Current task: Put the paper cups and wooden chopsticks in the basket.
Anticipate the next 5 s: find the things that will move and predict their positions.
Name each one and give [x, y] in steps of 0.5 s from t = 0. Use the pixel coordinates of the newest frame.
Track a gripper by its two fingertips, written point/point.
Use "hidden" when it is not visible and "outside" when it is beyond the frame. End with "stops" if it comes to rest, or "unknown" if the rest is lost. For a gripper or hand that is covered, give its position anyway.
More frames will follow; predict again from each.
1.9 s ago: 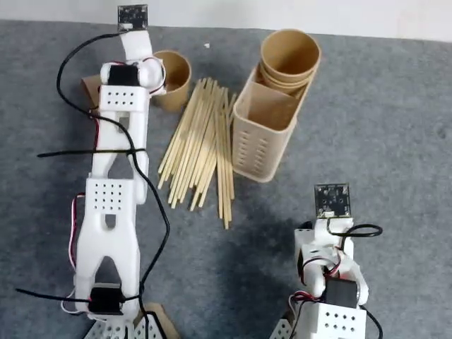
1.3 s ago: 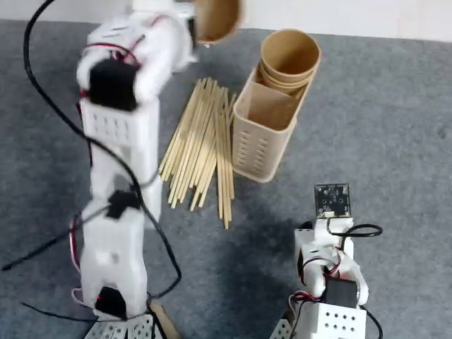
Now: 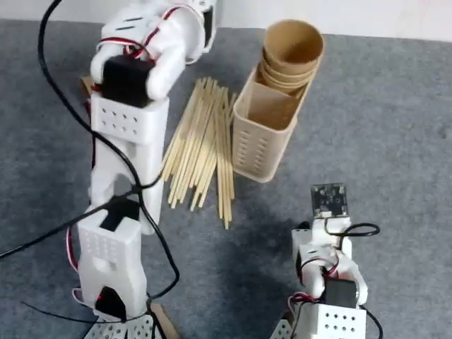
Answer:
brown paper cup with printed text: [115, 93] [115, 93] [123, 90] [153, 81] [164, 86] [158, 85] [160, 85] [161, 80] [164, 73] [167, 67] [209, 67]
left gripper: outside [54, 69]/[82, 62] [88, 85]/[112, 85] [132, 78]/[151, 78] [148, 72]/[166, 75] [122, 65]/[141, 77] [118, 73]/[136, 91] [137, 80]/[149, 93] [146, 77]/[154, 85] [148, 68]/[157, 76] [188, 67]/[196, 76]

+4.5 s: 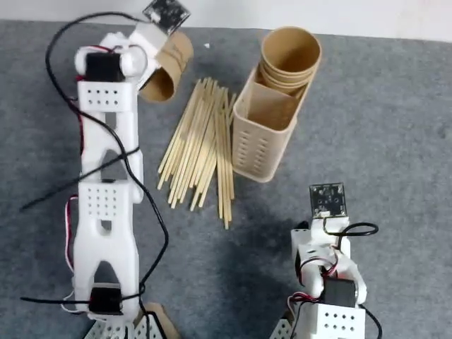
brown paper cup: [290, 59] [290, 59] [290, 59] [290, 59] [290, 59] [290, 59] [290, 59] [290, 59] [284, 60] [274, 61] [295, 83]
brown paper cup with printed text: [167, 67] [209, 67] [251, 68] [276, 62] [278, 49] [295, 44] [294, 47] [292, 50] [285, 53] [274, 54] [297, 76]
stack of brown paper cups: [288, 65] [288, 65] [288, 65] [288, 65] [288, 65] [288, 65] [288, 65] [288, 65] [283, 66] [275, 67] [294, 89]
beige plastic basket: [272, 115] [272, 115] [272, 115] [272, 115] [272, 115] [272, 115] [272, 115] [272, 115] [269, 116] [264, 117] [268, 137]
left gripper: [148, 68]/[157, 76] [188, 67]/[196, 76] [228, 67]/[236, 75] [252, 60]/[260, 69] [257, 46]/[266, 55] [269, 42]/[281, 54] [252, 64]/[264, 75] [234, 85]/[248, 96] [232, 101]/[246, 110] [240, 113]/[253, 120] [247, 126]/[256, 130]

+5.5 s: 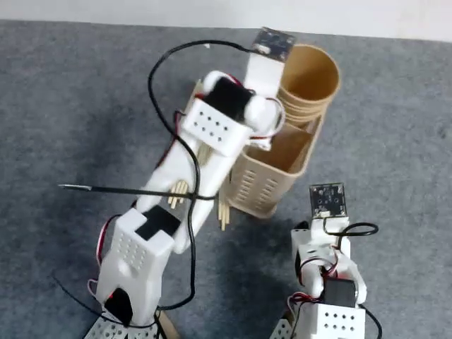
brown paper cup: [306, 84] [318, 102] [313, 109] [311, 110] [308, 112] [304, 116] stops
brown paper cup with printed text: [308, 78] [320, 96] [315, 103] [312, 104] [309, 107] [305, 112] stops
stack of brown paper cups: [304, 93] [315, 111] [311, 117] [309, 117] [307, 119] stops
beige plastic basket: [277, 151] [285, 167] stops
left gripper: [256, 136]/[264, 140] [270, 148]/[278, 153] [268, 151]/[278, 157] [270, 124]/[295, 137] [274, 115]/[300, 127] [280, 117]/[297, 126] [230, 86]/[257, 99] [151, 102]/[177, 114] [155, 135]/[177, 147] [175, 140]/[196, 151] [184, 144]/[202, 155]
right gripper: [318, 239]/[326, 239] [321, 240]/[329, 240] [366, 244]/[374, 246] [366, 244]/[374, 246] [365, 243]/[374, 246] [364, 243]/[372, 245] [375, 249]/[383, 252] [390, 267]/[398, 271] [380, 275]/[387, 279] [371, 270]/[379, 273] [371, 270]/[379, 273]

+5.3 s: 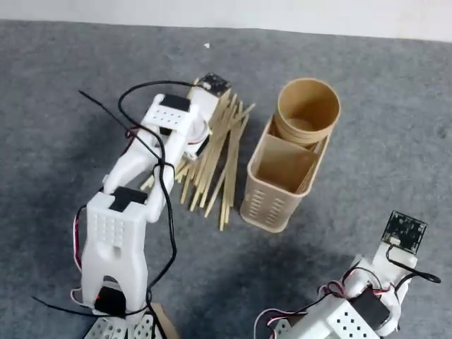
bundle of wooden chopsticks: [195, 140] [194, 139] [194, 138] [193, 137] [193, 135] [188, 105] [200, 71] [243, 88] [287, 106] [309, 127] [299, 152]
bundle of wooden chopsticks: [198, 143] [197, 140] [197, 138] [196, 136] stops
wooden chopstick: [198, 145] [196, 144] [194, 143] [191, 141] [191, 140] [187, 140] [182, 143] stops
left gripper: [185, 144]/[201, 154] [186, 142]/[200, 151] [187, 139]/[199, 147] [188, 137]/[198, 144] [188, 135]/[197, 141] [184, 104]/[193, 109] [195, 68]/[205, 74] [239, 84]/[248, 90] [282, 100]/[292, 107] [284, 112]/[296, 121] [226, 120]/[243, 131]

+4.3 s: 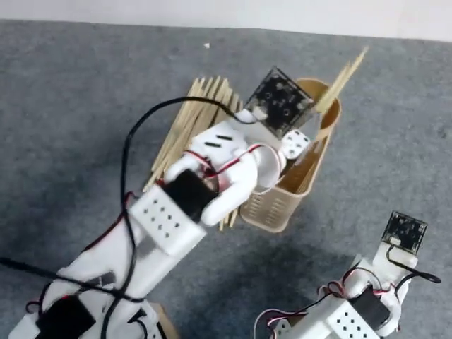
bundle of wooden chopsticks: [314, 117] [303, 142] [292, 167] [288, 177] stops
bundle of wooden chopsticks: [198, 133] [198, 133] [198, 133] [197, 133] [195, 134] [194, 134] [202, 97] [222, 55] [311, 52] [331, 65] [300, 151]
wooden chopstick: [182, 143] [182, 143] [182, 143] [185, 140] [191, 137] [196, 133] [208, 96] [237, 52] [332, 47] [367, 49] [353, 185]
left gripper: [308, 109]/[318, 117] [249, 117]/[264, 127] [190, 124]/[211, 137] [173, 127]/[192, 140] [182, 128]/[197, 138] [192, 129]/[202, 136] [201, 94]/[209, 101] [220, 52]/[229, 59] [319, 45]/[328, 54] [339, 51]/[348, 59] [331, 43]/[353, 59]

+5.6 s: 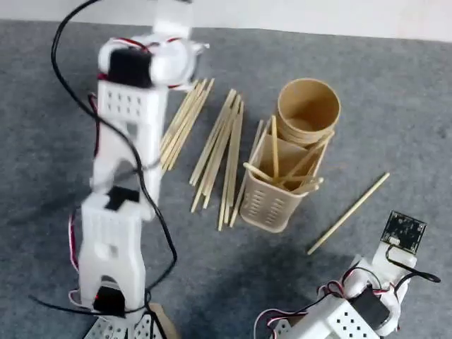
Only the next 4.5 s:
bundle of wooden chopsticks: [179, 129] [179, 129] [181, 128] [184, 107] [225, 64] [332, 61] [339, 61] [341, 58] [345, 58] [321, 120]
left gripper: [178, 47]/[206, 54] [170, 110]/[191, 123] [178, 127]/[187, 133] [179, 109]/[188, 116] [223, 65]/[232, 72] [336, 59]/[345, 68] [349, 47]/[359, 56] [357, 36]/[368, 44] [360, 30]/[375, 38] [362, 30]/[378, 38]

